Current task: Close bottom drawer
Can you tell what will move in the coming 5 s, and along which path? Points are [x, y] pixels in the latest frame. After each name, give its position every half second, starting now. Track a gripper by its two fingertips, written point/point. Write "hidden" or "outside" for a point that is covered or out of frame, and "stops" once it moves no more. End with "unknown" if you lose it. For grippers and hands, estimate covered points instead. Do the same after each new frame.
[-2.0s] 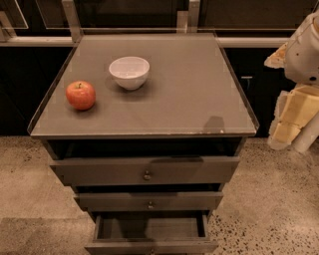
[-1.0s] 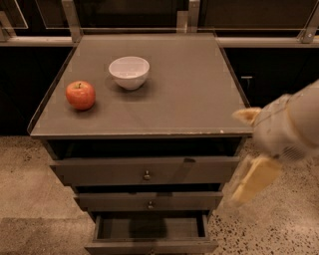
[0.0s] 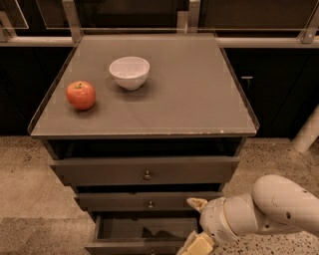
white gripper with yellow fingers: [180, 253]/[188, 201] [190, 253]/[197, 213] [194, 253]/[202, 228] [193, 253]/[205, 234] [192, 253]/[207, 235] [185, 253]/[200, 237] [178, 253]/[193, 239] [179, 252]/[190, 242] [180, 248]/[187, 244] [178, 248]/[185, 244] [176, 247]/[183, 244]

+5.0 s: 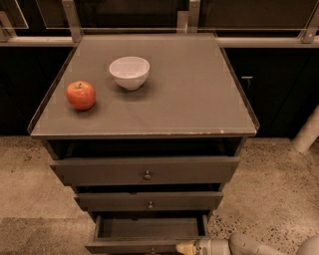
gray wooden drawer with knob: [152, 233] [151, 232] [152, 230] [152, 230] [152, 229] [152, 227] [152, 225] [152, 223] [152, 219] [152, 217] [152, 217]
white gripper with yellow fingers: [176, 247]/[183, 244] [175, 246]/[181, 243] [173, 244]/[179, 240] [175, 251]/[180, 247] [173, 247]/[178, 243] [170, 242]/[176, 239] [168, 239]/[174, 235] [165, 236]/[171, 232] [160, 230]/[165, 226] [157, 226]/[163, 222] [160, 225]/[166, 222]

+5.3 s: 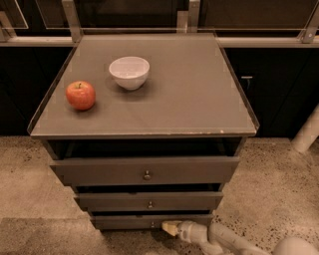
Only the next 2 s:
white gripper with yellow fingers: [162, 225]/[168, 222] [182, 221]/[187, 219] [196, 219]/[200, 218] [198, 218]/[202, 217] [194, 219]/[199, 218]

